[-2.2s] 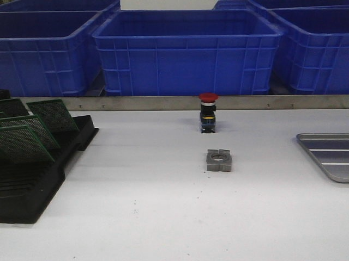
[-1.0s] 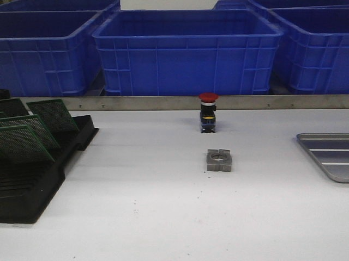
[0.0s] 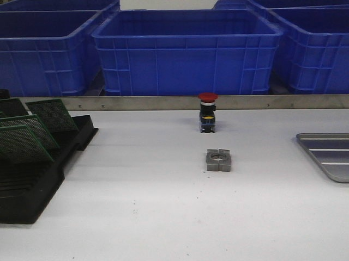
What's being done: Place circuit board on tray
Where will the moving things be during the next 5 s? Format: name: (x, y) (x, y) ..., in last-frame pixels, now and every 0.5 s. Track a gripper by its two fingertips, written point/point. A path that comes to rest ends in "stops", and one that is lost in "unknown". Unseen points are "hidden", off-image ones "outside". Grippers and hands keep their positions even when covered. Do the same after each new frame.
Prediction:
green perforated circuit board: hidden hidden hidden (37, 113) (163, 113) (183, 122) (183, 122) (183, 122) (183, 125) (184, 133) (286, 177)
robot's left gripper: outside outside outside (37, 89)/(37, 89) (176, 105)/(176, 105) (183, 107)/(183, 107) (183, 107)/(183, 107) (184, 107)/(184, 107) (184, 107)/(184, 106) (178, 105)/(193, 102) (171, 102)/(191, 100)
robot's right gripper: outside outside outside outside outside outside outside (286, 93)/(294, 95) (211, 126)/(216, 125) (214, 128)/(214, 128) (295, 177)/(295, 177)

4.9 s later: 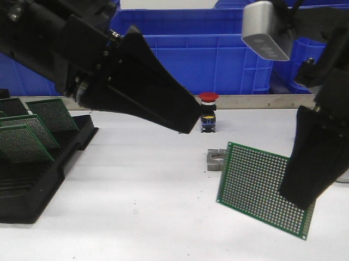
green perforated circuit board: (271, 191) (344, 122) (348, 128) (347, 159) stops
green perforated circuit board: (21, 145) (21, 145) (21, 145) (21, 145) (21, 145) (21, 144) (21, 144) (49, 132) (117, 104) (160, 75) (177, 57)
robot's left gripper: (171, 102)/(192, 100) (171, 102)/(191, 100) (171, 102)/(191, 100) (123, 75)/(137, 74) (11, 102)/outside (12, 117)/(1, 147) (16, 128)/(13, 139) (19, 123)/(18, 124) (109, 79)/(109, 79) (160, 35)/(160, 35) (169, 18)/(169, 18)
robot's right gripper: (290, 189)/(290, 188) outside outside outside outside outside outside outside (342, 61)/outside (252, 47)/(260, 43) (194, 65)/(205, 68)

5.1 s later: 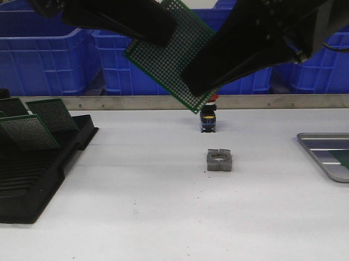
green perforated circuit board: (181, 53) (193, 66) (280, 100) (348, 114) (348, 145) (346, 149) stops
robot's left gripper: (169, 18)/(169, 18) (166, 20)/(172, 17) (163, 20)/(172, 19) (163, 20)/(172, 19) (163, 20)/(172, 19) (143, 11)/(145, 10) outside outside outside outside outside
robot's right gripper: (194, 66)/(201, 68) (200, 75)/(200, 75) (290, 110)/(291, 110) outside outside outside outside outside outside outside outside

